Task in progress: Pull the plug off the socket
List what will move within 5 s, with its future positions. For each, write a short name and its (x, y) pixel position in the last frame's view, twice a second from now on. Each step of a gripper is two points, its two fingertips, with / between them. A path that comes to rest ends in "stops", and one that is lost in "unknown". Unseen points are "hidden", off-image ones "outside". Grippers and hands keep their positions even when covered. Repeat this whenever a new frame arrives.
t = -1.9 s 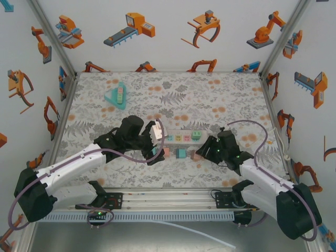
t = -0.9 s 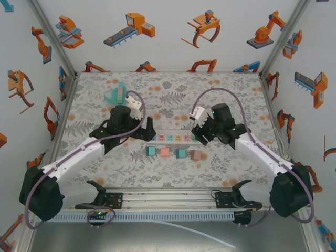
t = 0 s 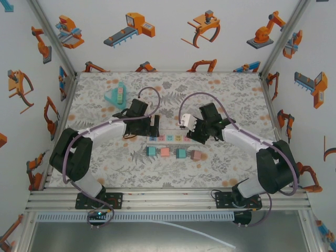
green cube plug: hidden (195, 134) (196, 134) (196, 134) hidden (202, 126) (209, 137) (210, 151) (209, 156) stops
robot's left gripper: (146, 126)/(159, 127) (146, 127)/(160, 129) (147, 126)/(160, 129) (148, 125)/(161, 128) (147, 124)/(161, 127) (144, 121)/(159, 125) (148, 120)/(161, 129) (158, 132)/(164, 149) (162, 134)/(167, 151) (161, 133)/(167, 150) (141, 114)/(158, 124)
robot's right gripper: (188, 136)/(191, 127) (188, 134)/(190, 127) (188, 134)/(189, 127) (188, 134)/(190, 128) (187, 125)/(189, 120) (197, 115)/(202, 112) (213, 127)/(218, 128) (214, 144)/(219, 147) (213, 145)/(218, 148) (214, 146)/(221, 152) (199, 124)/(209, 124)

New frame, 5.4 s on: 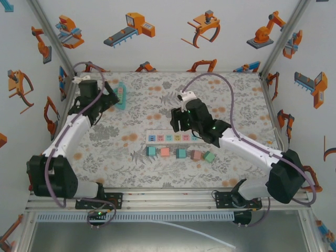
teal triangular socket: (117, 96) (117, 96) (122, 97) (128, 97) (135, 99) (147, 107) (159, 114) (161, 116) (164, 119) stops
teal cube plug: (121, 85) (121, 85) (127, 86) (134, 87) (143, 90) (155, 101) (168, 112) (170, 115) (171, 118) hidden hidden
pink cube plug: (120, 91) (120, 91) (125, 92) (131, 93) (139, 96) (149, 104) (160, 113) (161, 115) (163, 118) stops
light green cube plug: (120, 98) (120, 98) (124, 99) (129, 100) (134, 102) (143, 108) (151, 114) (153, 115) stops
robot's left gripper: (96, 100)/(112, 91) (95, 98)/(103, 86) (100, 97)/(107, 87) (110, 92)/(116, 86) (128, 93)/(134, 90) (151, 100)/(157, 101) (160, 101)/(165, 105) (168, 104)/(172, 110) stops
robot's right gripper: (171, 113)/(181, 110) (172, 118)/(182, 115) (173, 119)/(184, 115) (173, 120)/(184, 116) (174, 119)/(185, 115) (176, 117)/(187, 113) (175, 116)/(186, 109) (167, 120)/(171, 108) (165, 119)/(167, 110) (165, 119)/(166, 114) (165, 119)/(166, 113)

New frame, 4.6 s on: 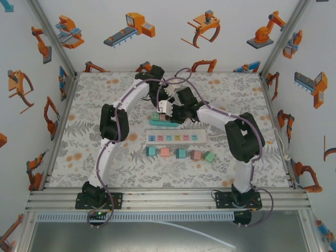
teal cube plug: hidden hidden hidden hidden hidden (182, 112) (191, 128) (193, 161) (193, 164) (194, 168) (197, 169)
robot's left gripper: (169, 104)/(172, 110) (169, 104)/(173, 111) (168, 104)/(172, 110) (169, 104)/(173, 110) (168, 104)/(172, 109) (163, 94)/(170, 99) (157, 80)/(166, 83) (158, 102)/(169, 111) (163, 136)/(165, 156) (161, 138)/(162, 158) (160, 136)/(162, 156)
robot's right gripper: (165, 119)/(166, 114) (165, 119)/(166, 114) (165, 119)/(166, 114) (166, 119)/(166, 113) (164, 112)/(165, 107) (177, 104)/(182, 100) (195, 118)/(200, 118) (195, 150)/(199, 152) (197, 158)/(201, 161) (197, 159)/(201, 162) (202, 159)/(209, 165)

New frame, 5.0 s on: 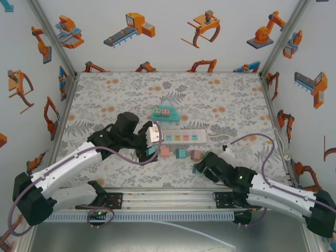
robot's left gripper: (160, 136)/(162, 156) (152, 116)/(163, 131) (145, 89)/(160, 94) (140, 91)/(153, 93) (139, 95)/(153, 96) (148, 98)/(159, 97) (152, 105)/(161, 104) (153, 106)/(162, 106) (151, 107)/(160, 106) stops
robot's right gripper: (202, 159)/(209, 165) (191, 133)/(203, 132) (167, 111)/(174, 103) (160, 116)/(162, 106) (160, 114)/(160, 108) (159, 116)/(158, 111) (159, 118)/(157, 112) (158, 117)/(157, 111) (157, 118)/(155, 113) (157, 118)/(155, 112) (156, 115)/(155, 110)

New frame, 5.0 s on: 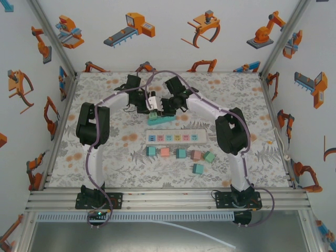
pink cube plug: (160, 112) (160, 108) (169, 108) (172, 129) (176, 151) (179, 166) (180, 167) (183, 167) stops
robot's left gripper: (151, 107)/(159, 106) (150, 106)/(158, 105) (143, 96)/(152, 95) (145, 99)/(155, 107) (143, 137)/(145, 159) (144, 148)/(143, 170) (144, 148)/(143, 170) (144, 147)/(143, 170) (144, 146)/(143, 169) (140, 125)/(151, 137) (142, 106)/(156, 112)
robot's right gripper: (156, 115)/(155, 110) (153, 110)/(153, 104) (166, 101)/(171, 99) (184, 122)/(189, 123) (178, 153)/(183, 155) (181, 158)/(186, 160) (181, 157)/(186, 160) (187, 160)/(193, 163) (187, 158)/(194, 160) (185, 137)/(194, 137) (173, 97)/(183, 97)

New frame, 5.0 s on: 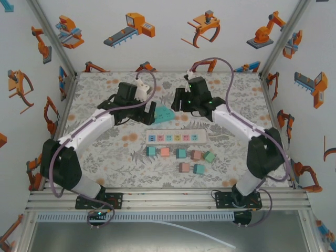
light green cube plug: hidden (152, 115) hidden hidden hidden hidden hidden hidden hidden (162, 156) (167, 163)
robot's left gripper: (142, 106)/(156, 112) (154, 99)/(161, 107) (159, 107)/(163, 113) (160, 109)/(162, 114) (160, 108)/(162, 113) (160, 108)/(162, 113) (162, 105)/(164, 110) (155, 95)/(159, 100) (140, 109)/(145, 110) (154, 141)/(158, 140) (163, 153)/(167, 151)
robot's right gripper: (174, 97)/(183, 98) (163, 98)/(171, 98) (161, 101)/(169, 101) (159, 102)/(167, 102) (159, 103)/(168, 102) (160, 103)/(168, 102) (160, 103)/(168, 102) (161, 104)/(169, 104) (166, 89)/(175, 90) (177, 94)/(185, 95) (177, 95)/(185, 96)

